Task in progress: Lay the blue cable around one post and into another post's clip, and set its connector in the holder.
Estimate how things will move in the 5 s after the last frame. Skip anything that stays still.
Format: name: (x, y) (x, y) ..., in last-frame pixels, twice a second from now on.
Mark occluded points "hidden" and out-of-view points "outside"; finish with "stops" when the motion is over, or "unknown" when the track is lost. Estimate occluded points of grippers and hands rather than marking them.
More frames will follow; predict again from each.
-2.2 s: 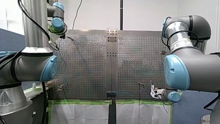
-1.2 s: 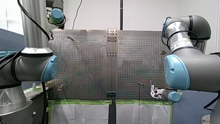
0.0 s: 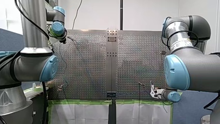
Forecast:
robot's left gripper: (63, 40) (62, 43) (60, 45) (59, 43) (60, 39) (60, 39) (63, 45) (64, 41) (64, 43) (63, 43) (63, 41)

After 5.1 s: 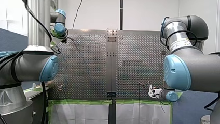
robot's left gripper: (64, 41) (65, 38) (63, 32) (63, 28) (63, 22) (64, 23) (65, 24) stops

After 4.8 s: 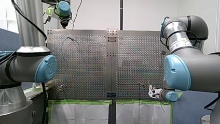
robot's left gripper: (65, 24) (65, 24) (65, 24) (65, 24) (71, 29) (78, 43) (82, 55) (93, 57) (107, 56) (121, 55) (130, 63)

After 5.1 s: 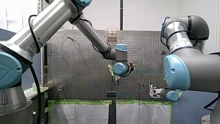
robot's left gripper: (132, 66) (141, 74) (135, 80) (132, 91) (129, 98) (127, 109) (127, 111) (129, 103) (132, 99) (131, 95) (126, 93)

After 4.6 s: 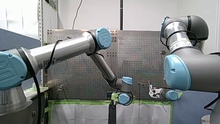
robot's left gripper: (130, 95) (126, 92) (123, 92) (125, 90) (128, 88) (129, 88) (127, 87) (129, 89) (128, 88) (127, 86) (129, 86)
robot's right gripper: (156, 91) (156, 91) (157, 92) (160, 92) (161, 89) (161, 89) (161, 88) (162, 89) (162, 88) (163, 87) (164, 86)

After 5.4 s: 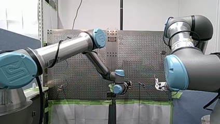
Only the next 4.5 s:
robot's left gripper: (130, 84) (130, 83) (127, 83) (124, 83) (124, 83) (123, 83) (123, 87) (126, 87) (126, 83) (126, 88)
robot's right gripper: (164, 86) (163, 85) (163, 84) (165, 84) stops

